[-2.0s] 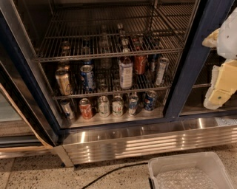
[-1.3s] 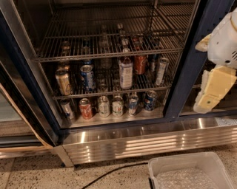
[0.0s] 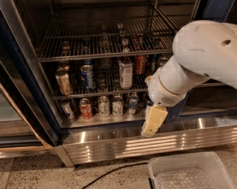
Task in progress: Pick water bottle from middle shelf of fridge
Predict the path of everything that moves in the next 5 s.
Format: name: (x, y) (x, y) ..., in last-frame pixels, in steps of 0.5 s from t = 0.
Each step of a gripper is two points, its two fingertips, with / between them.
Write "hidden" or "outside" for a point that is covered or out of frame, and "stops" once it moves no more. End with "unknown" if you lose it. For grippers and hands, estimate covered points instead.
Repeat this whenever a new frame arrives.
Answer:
robot gripper: (145, 135)/(145, 80) (140, 138)/(143, 85) (134, 137)/(140, 87) (127, 133)/(136, 87) (123, 130)/(134, 86) (118, 127)/(133, 85) (110, 120)/(131, 81) (105, 114)/(130, 80) (103, 112)/(130, 79) (100, 110)/(127, 78) (97, 107)/(127, 75)

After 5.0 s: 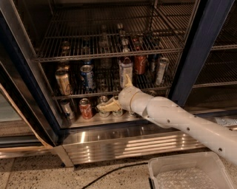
robot gripper: (97, 107)/(127, 75) (100, 99)/(116, 80) (105, 90)/(108, 86) (105, 89)/(108, 86) (104, 87)/(106, 85) (100, 84)/(102, 81) (95, 82)/(98, 79) (94, 79)/(96, 76) (93, 76)/(95, 73) (93, 73)/(96, 71) (94, 71)/(97, 69)

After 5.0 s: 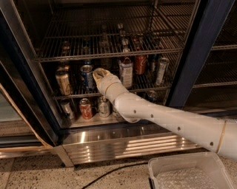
robot gripper: (94, 71)/(97, 69) (97, 70)/(100, 68) (96, 67)/(100, 65) (95, 62)/(99, 60) (95, 58)/(100, 56) (98, 56)/(104, 55) (100, 56)/(105, 54) (99, 59)/(104, 57) (99, 61)/(103, 59) (98, 59)/(104, 57) (96, 56)/(106, 55)

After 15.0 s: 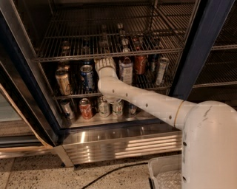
robot gripper: (95, 54)/(108, 51) (94, 54)/(109, 50) (94, 54)/(110, 50) (94, 53)/(110, 49) (96, 51)/(110, 47) (96, 49)/(109, 44) (94, 47)/(108, 43) (94, 48)/(109, 43) (93, 48)/(110, 44) (94, 48)/(109, 43) (97, 45)/(107, 43)

